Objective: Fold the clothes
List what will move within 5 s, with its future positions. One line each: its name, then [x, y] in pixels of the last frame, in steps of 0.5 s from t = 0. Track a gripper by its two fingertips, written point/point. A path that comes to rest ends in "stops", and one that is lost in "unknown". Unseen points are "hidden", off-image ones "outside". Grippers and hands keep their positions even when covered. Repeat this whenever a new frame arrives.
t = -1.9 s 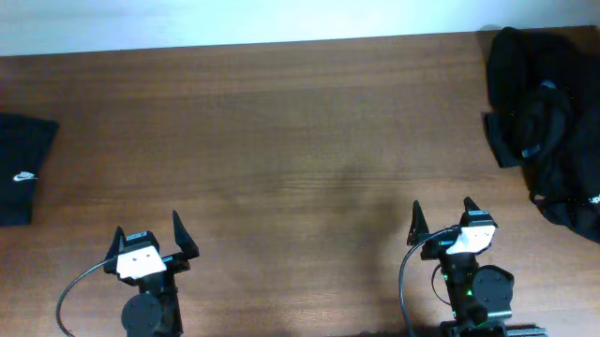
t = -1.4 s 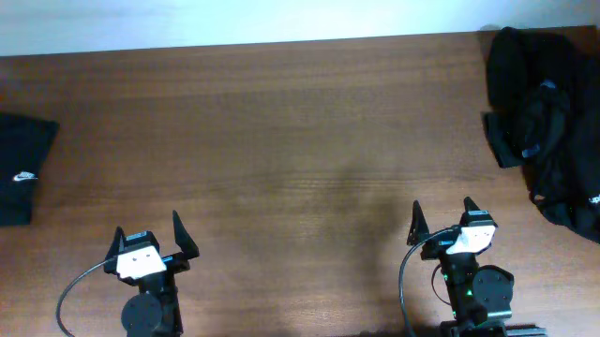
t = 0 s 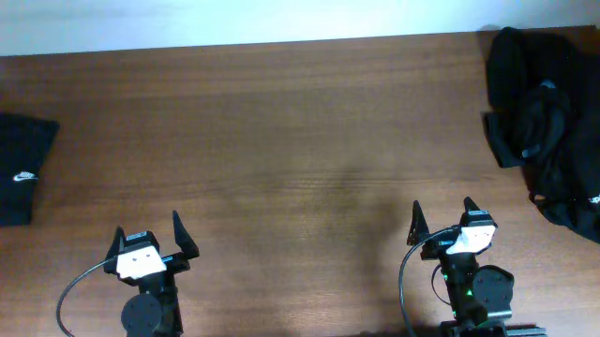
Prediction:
robot's right gripper: [419, 203]/[467, 200] [419, 203]/[467, 200] [419, 203]/[467, 200] [419, 203]/[467, 200] [419, 203]/[467, 200] [419, 203]/[467, 200] [415, 204]/[462, 199] [469, 162]/[531, 168] [552, 89]/outside [594, 141]/outside [588, 170]/outside

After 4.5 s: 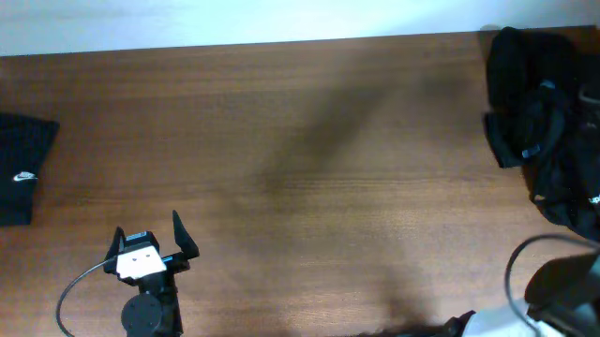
black garment: [572, 122] [572, 122] [572, 122] [572, 122] [556, 115] [535, 108] [515, 100] [372, 125] [351, 127] [354, 124] [352, 103]
robot's left gripper: [120, 229]/[171, 213] [120, 229]/[171, 213] [120, 229]/[171, 213] [120, 229]/[171, 213] [120, 229]/[171, 213] [120, 229]/[171, 213] [120, 229]/[171, 213] [120, 229]/[171, 213] [120, 229]/[171, 213] [120, 229]/[171, 213] [174, 220]/[220, 224]
robot's right gripper: [594, 141]/outside [588, 170]/outside [571, 181]/outside [569, 185]/outside [587, 192]/[597, 198] outside [568, 54]/[569, 54] [408, 60]/[409, 59] [367, 76]/[367, 76] [368, 62]/[369, 62] [355, 45]/[355, 45]

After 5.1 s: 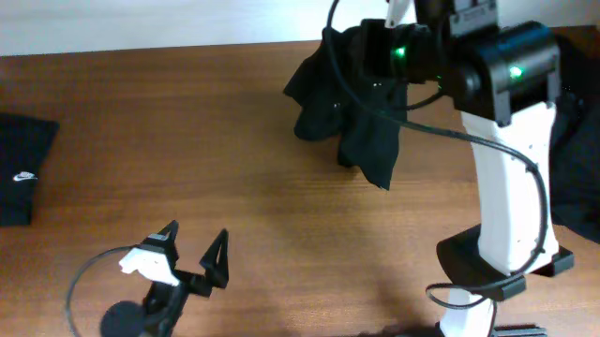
black garment: [352, 98] [324, 86] [320, 81] [315, 75] [315, 75] [316, 83] [317, 92] [302, 116] [285, 144] [266, 152] [245, 130]
robot's left gripper: [175, 222]/[221, 229] [207, 228]/[247, 232] [252, 194]/[303, 218] [288, 164]/[339, 179] [316, 158]/[362, 164] [342, 156]/[342, 156] [303, 166]/[303, 166] [263, 148]/[263, 148] [258, 123]/[258, 123] [224, 60]/[224, 60] [197, 25]/[197, 25]
robot's right gripper: [350, 44]/[351, 44] [326, 24]/[327, 24] [319, 14]/[319, 14] [318, 14]/[319, 14] [317, 17]/[317, 17] [310, 21]/[310, 21] [315, 18]/[316, 18] [289, 20]/[341, 12] [370, 75]/[427, 56] [370, 102]/[417, 86] [347, 130]/[374, 118]

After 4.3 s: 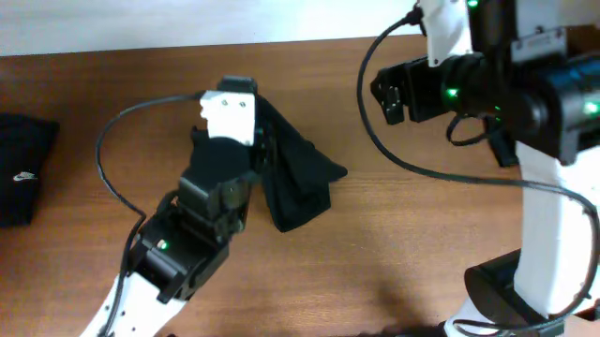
black garment: [274, 161] [253, 139] [233, 116] [222, 104] [226, 105] [231, 106] [236, 107] stops
robot's left gripper: [240, 88]/[240, 88] [201, 32]/[201, 32] [192, 10]/[192, 10] [177, 5]/[177, 5] [193, 3]/[193, 3] [218, 7]/[218, 7] [201, 7]/[201, 7] [202, 7]/[202, 7] [202, 7]/[202, 7] [199, 10]/[199, 10] [195, 13]/[195, 13]
robot's right gripper: [372, 89]/[427, 70] [367, 126]/[401, 114] [317, 143]/[342, 134] [273, 187]/[276, 186] [215, 199]/[228, 198] [198, 203]/[224, 200] [221, 199]/[250, 197] [234, 194]/[268, 191] [186, 228]/[218, 217] [201, 202]/[231, 195] [220, 177]/[250, 173]

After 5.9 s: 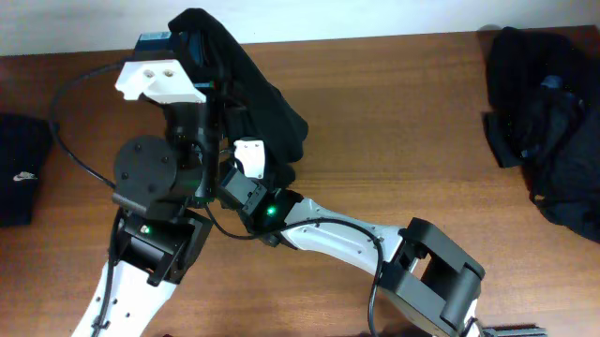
black garment: [239, 110] [239, 110] [239, 110] [239, 110] [238, 110] [238, 111] [238, 112] [240, 114] [253, 137] [262, 154] [274, 159]
robot's left gripper: [193, 14]/[193, 14] [194, 15]/[194, 15] [194, 15]/[194, 15] [196, 17]/[196, 17] [193, 19]/[193, 19] [193, 22]/[193, 22] [196, 25]/[196, 25] [201, 25]/[201, 25] [210, 67]/[210, 67] [178, 83]/[178, 83] [159, 89]/[159, 89]
robot's right gripper: [228, 171]/[248, 169] [240, 168]/[240, 168] [224, 167]/[252, 164] [236, 159]/[244, 159] [234, 162]/[246, 161] [228, 151]/[250, 149] [238, 158]/[238, 158] [258, 179]/[258, 179] [317, 184]/[318, 184] [367, 166]/[367, 166] [391, 125]/[392, 125]

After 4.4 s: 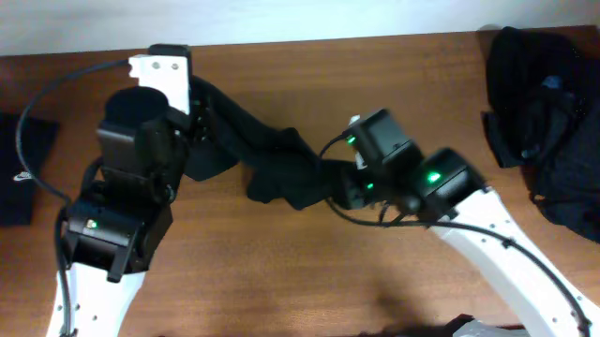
black garment: [260, 153] [272, 158] [279, 161] [279, 160] [284, 156] [308, 152] [282, 166] [290, 185] [292, 194] [291, 199] [301, 170]
robot's left gripper: [183, 79]/[183, 79] [165, 91]/[165, 91] [137, 90]/[137, 90] [123, 90]/[123, 90] [121, 92]/[121, 92] [147, 101]/[147, 101] [97, 117]/[97, 117] [111, 141]/[111, 141] [125, 153]/[125, 153] [115, 162]/[115, 162] [138, 104]/[138, 104]
robot's right gripper: [359, 177]/[359, 176] [389, 126]/[389, 126] [408, 127]/[409, 127] [429, 127]/[429, 127] [470, 119]/[471, 119] [506, 114]/[506, 114] [492, 115]/[493, 115] [497, 127]/[498, 127] [505, 138]/[506, 137] [500, 139]/[500, 139] [480, 120]/[480, 120]

